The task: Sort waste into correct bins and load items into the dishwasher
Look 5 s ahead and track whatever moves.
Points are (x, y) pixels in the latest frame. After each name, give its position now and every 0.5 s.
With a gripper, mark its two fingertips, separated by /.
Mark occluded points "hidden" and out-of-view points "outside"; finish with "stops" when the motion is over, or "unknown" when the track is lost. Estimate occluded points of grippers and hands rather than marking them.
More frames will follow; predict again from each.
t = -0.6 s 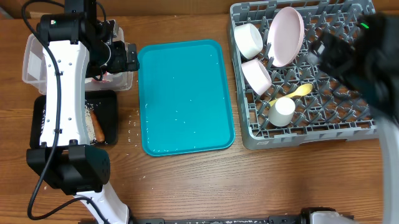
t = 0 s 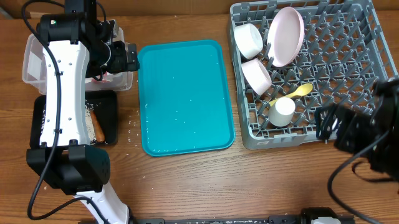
robot's left gripper: (107, 73)/(139, 67) (107, 72)/(139, 67) (108, 73)/(139, 67) (107, 73)/(139, 67) (107, 73)/(139, 67) (101, 59)/(135, 55) (83, 70)/(123, 69) (105, 123)/(140, 124) (109, 131)/(143, 132) stops
robot's right gripper: (317, 115)/(357, 126) (303, 88)/(344, 83) (280, 126)/(312, 119) (276, 131)/(306, 123) stops

